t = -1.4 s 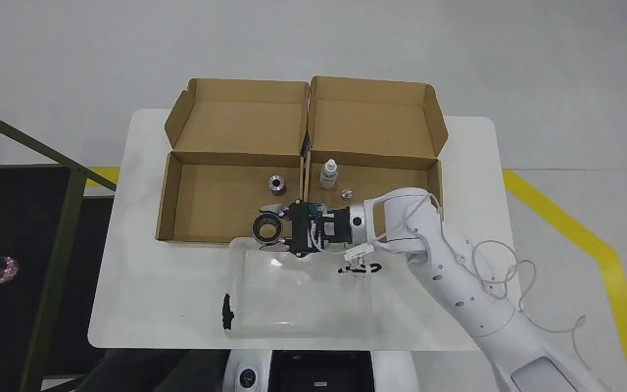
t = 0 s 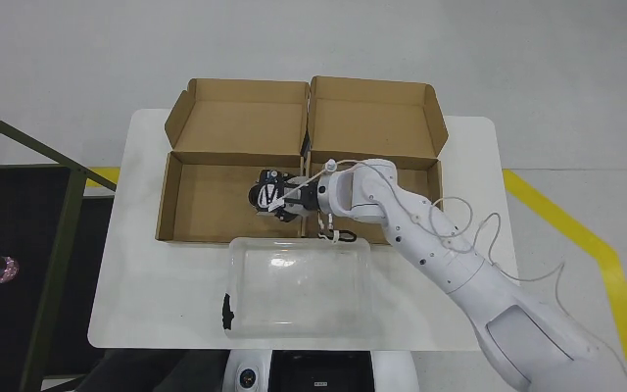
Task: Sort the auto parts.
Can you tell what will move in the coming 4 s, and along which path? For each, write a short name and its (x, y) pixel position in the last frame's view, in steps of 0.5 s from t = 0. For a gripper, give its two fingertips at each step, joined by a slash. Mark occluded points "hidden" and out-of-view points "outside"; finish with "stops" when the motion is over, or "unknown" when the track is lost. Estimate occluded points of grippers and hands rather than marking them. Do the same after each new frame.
black cylindrical metal sleeve: (263, 197) (269, 206) (272, 212) stops
robot's right gripper: (259, 211)/(262, 187) (260, 219)/(262, 195) (261, 223)/(264, 196) (257, 224)/(260, 189) (249, 219)/(253, 177) (280, 230)/(293, 165) (337, 240)/(369, 172) (390, 237)/(441, 184) (412, 250)/(468, 203)

